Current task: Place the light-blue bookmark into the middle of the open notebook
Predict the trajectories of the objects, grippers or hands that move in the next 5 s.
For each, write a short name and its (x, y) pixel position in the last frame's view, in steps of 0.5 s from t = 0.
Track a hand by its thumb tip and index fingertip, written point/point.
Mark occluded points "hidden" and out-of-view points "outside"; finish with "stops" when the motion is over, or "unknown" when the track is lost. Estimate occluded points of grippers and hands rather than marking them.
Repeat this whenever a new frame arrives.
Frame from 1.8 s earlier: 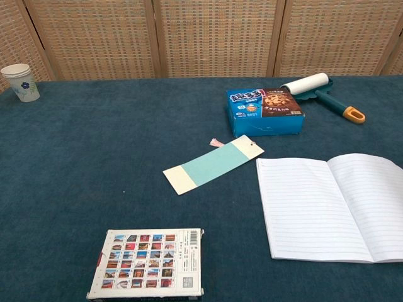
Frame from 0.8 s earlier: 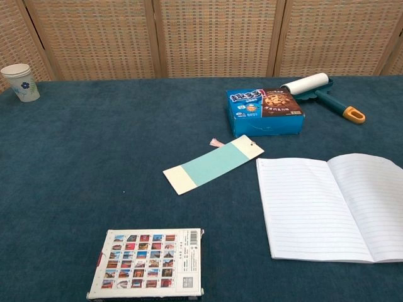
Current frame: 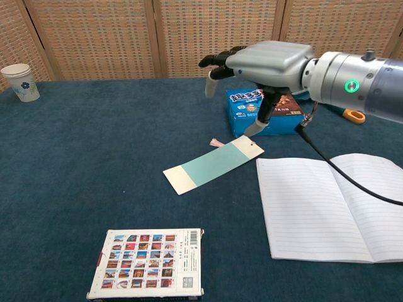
light-blue bookmark with cream ends: (213, 162) (213, 162) (213, 162) (213, 162) (213, 162) (213, 162) (213, 162) (217, 166) (217, 167) (215, 163) (230, 154)
five-fingered robot hand: (246, 134)/(209, 96) (240, 162)/(199, 129) (229, 168)/(191, 137) (230, 170)/(198, 143) (235, 173)/(204, 147) (238, 174)/(206, 150) (237, 176)/(205, 152) (237, 176)/(209, 155) (237, 176)/(209, 156) (237, 173)/(208, 152) (252, 164)/(221, 142)

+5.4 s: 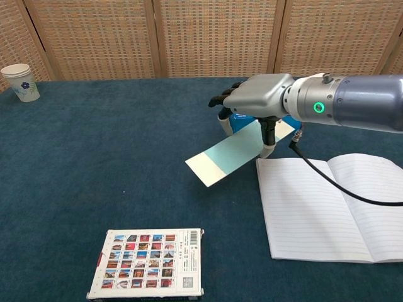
light-blue bookmark with cream ends: (241, 147) (264, 164) (275, 188) (291, 188) (307, 188) (317, 192) (324, 192) (322, 194) (311, 198) stops
five-fingered robot hand: (263, 157)/(230, 135) (289, 173)/(251, 152) (304, 193)/(260, 176) (321, 190)/(275, 176) (339, 188)/(290, 176) (349, 191)/(298, 179) (356, 190)/(305, 180) (359, 189)/(301, 173) (343, 181)/(281, 161) (319, 180)/(285, 173) (327, 194)/(299, 194)

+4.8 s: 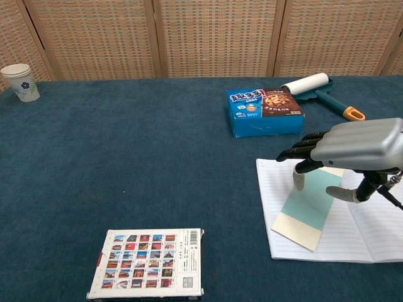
light-blue bookmark with cream ends: (311, 198) (311, 198) (311, 198) (311, 198) (313, 200) (316, 200) (319, 203) (322, 205) (326, 205) (331, 207) (334, 209)
five-fingered robot hand: (327, 190)/(300, 189) (326, 203)/(297, 203) (326, 214)/(301, 214) (328, 223)/(305, 224) (337, 225)/(319, 229) (342, 226)/(326, 230) (349, 230)/(334, 235) (358, 234)/(344, 240) (365, 234)/(353, 239) (370, 236)/(362, 242) (374, 238)/(368, 245)

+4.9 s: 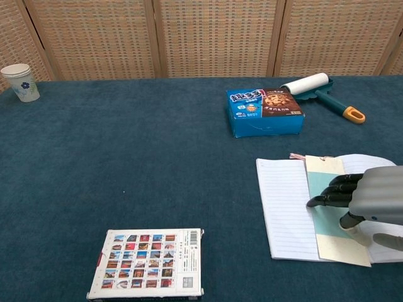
five-fingered robot hand: (375, 238)/(368, 244) (372, 241)/(366, 247) (370, 240)/(364, 247) (369, 237)/(363, 243) (368, 236)/(364, 243) (366, 235)/(361, 241) (365, 223)/(355, 227) (361, 202)/(331, 195) (358, 183)/(318, 162) (353, 185)/(316, 165) (355, 196)/(325, 182)

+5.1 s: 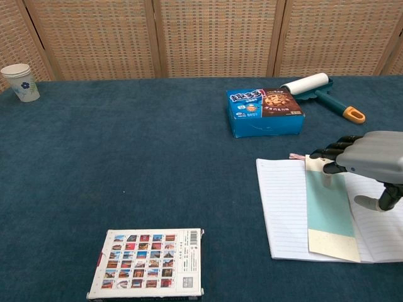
five-fingered robot hand: (356, 199)/(327, 186) (357, 205)/(332, 195) (356, 206)/(334, 198) (353, 205)/(334, 199) (351, 203)/(334, 198) (347, 205)/(328, 199) (345, 204)/(326, 198) (349, 201)/(329, 195) (350, 202)/(329, 195) (349, 194)/(325, 186) (365, 183)/(318, 146)

